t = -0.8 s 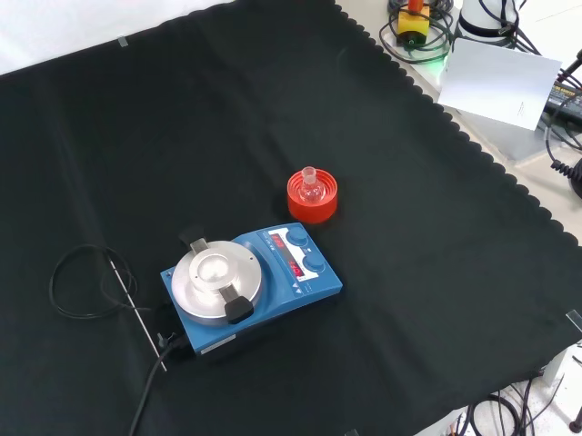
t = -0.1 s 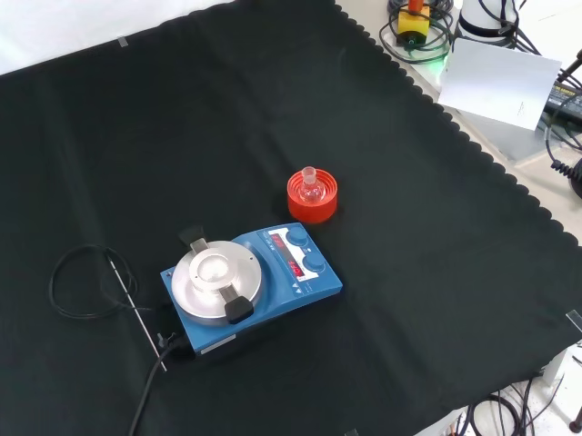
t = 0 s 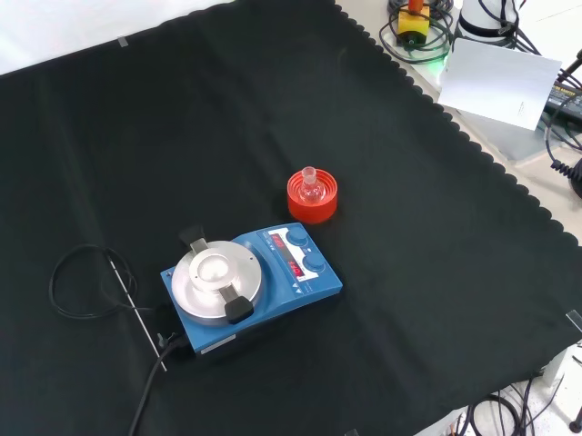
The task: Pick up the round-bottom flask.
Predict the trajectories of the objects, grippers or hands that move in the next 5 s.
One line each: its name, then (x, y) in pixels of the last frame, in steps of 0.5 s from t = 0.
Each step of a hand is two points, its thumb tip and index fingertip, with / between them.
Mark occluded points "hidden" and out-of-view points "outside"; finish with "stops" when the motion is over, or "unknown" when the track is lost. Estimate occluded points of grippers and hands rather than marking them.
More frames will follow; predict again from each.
white five-fingered robot hand: outside outside outside outside (286, 103)/(239, 103) (290, 111)/(246, 111) (299, 125)/(258, 128) (305, 137)/(265, 141) (321, 153)/(281, 159) (323, 161)/(283, 168) (325, 169)/(285, 177)

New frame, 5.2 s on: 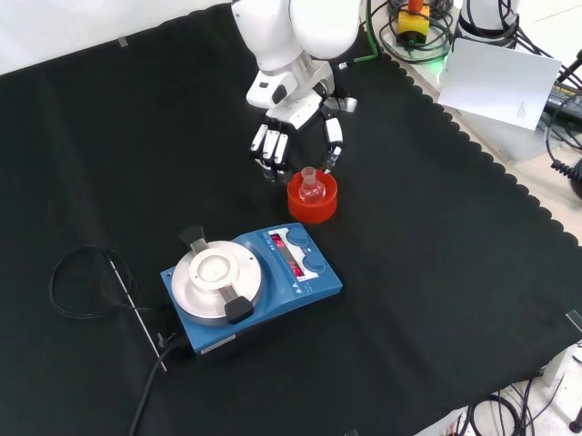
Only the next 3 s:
white five-fingered robot hand: (326, 173)/(286, 181) (325, 175)/(285, 184) (326, 178)/(290, 186) (325, 178)/(294, 183) (321, 179)/(296, 183) (321, 174)/(296, 176) (321, 169)/(296, 170)

